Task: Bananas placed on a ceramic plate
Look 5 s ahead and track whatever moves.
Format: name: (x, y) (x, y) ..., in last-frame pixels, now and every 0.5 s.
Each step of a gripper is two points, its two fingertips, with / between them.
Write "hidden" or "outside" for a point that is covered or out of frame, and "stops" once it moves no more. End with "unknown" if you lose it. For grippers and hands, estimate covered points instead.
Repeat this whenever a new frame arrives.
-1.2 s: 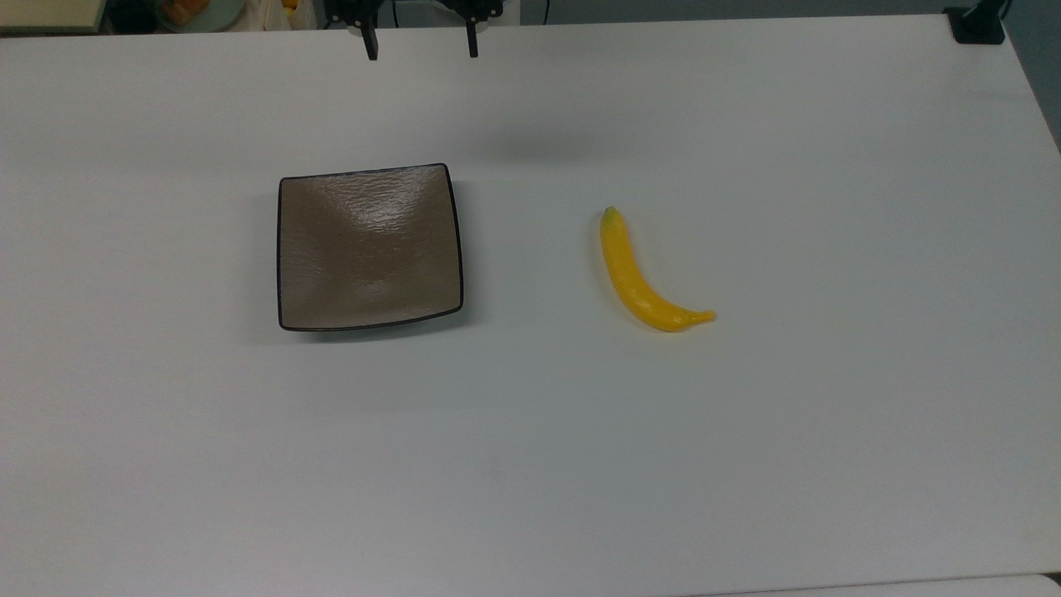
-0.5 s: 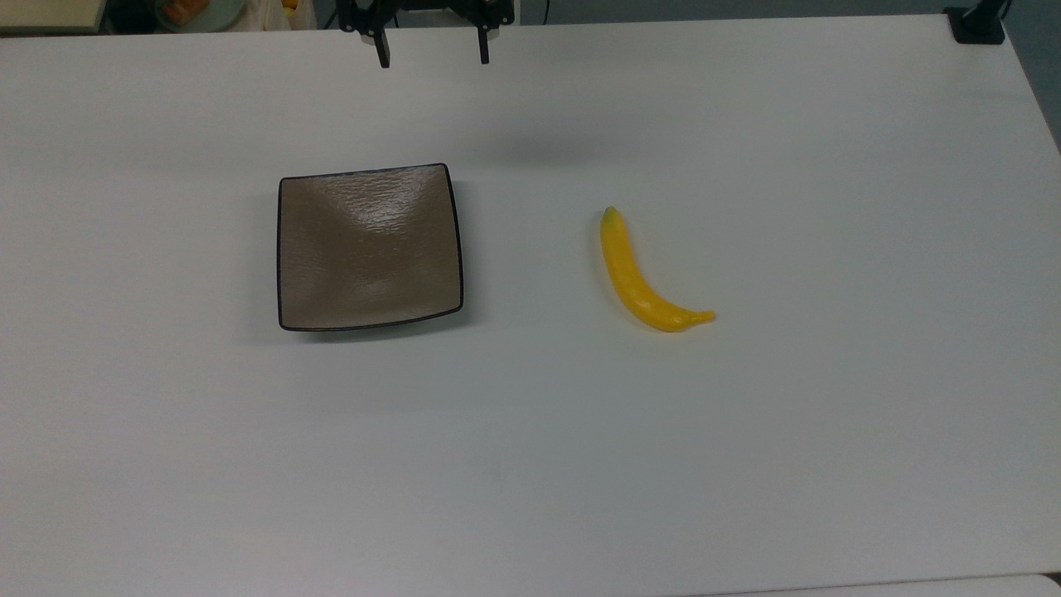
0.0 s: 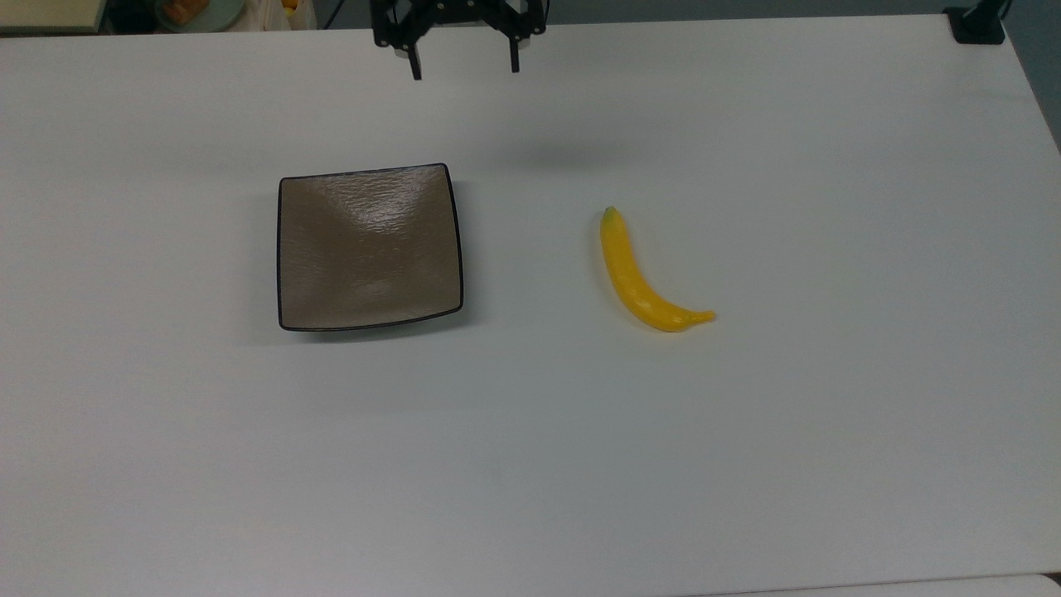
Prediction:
yellow banana: (640, 287) (640, 287) (640, 287) (640, 287) (640, 287) (640, 287) (639, 286) (639, 285) (637, 274) (622, 230) (517, 158)
gripper: (422, 75)/(511, 66) (506, 137)/(590, 127) (562, 219)/(639, 205) (576, 252)/(646, 236) (580, 265)/(645, 247) (584, 268)/(645, 251) (590, 273)/(638, 259) (599, 273)/(621, 266) (604, 269)/(627, 262) (578, 200)/(606, 195) (475, 113)/(506, 106)

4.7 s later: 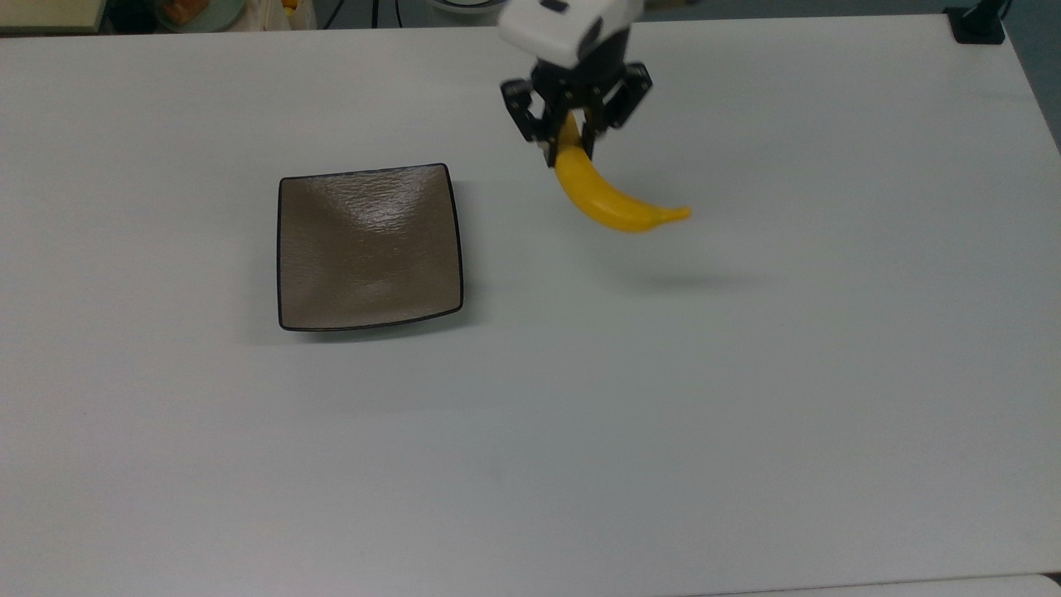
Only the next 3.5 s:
yellow banana: (600, 191) (469, 148) (400, 202) (382, 246) (361, 255) (347, 252) stops
gripper: (552, 154)/(582, 149) (409, 122)/(440, 113) (327, 176)/(356, 165) (334, 242)/(360, 231) (324, 254)/(352, 242) (263, 215)/(344, 191) (277, 81)/(371, 80) (370, 28)/(465, 27)

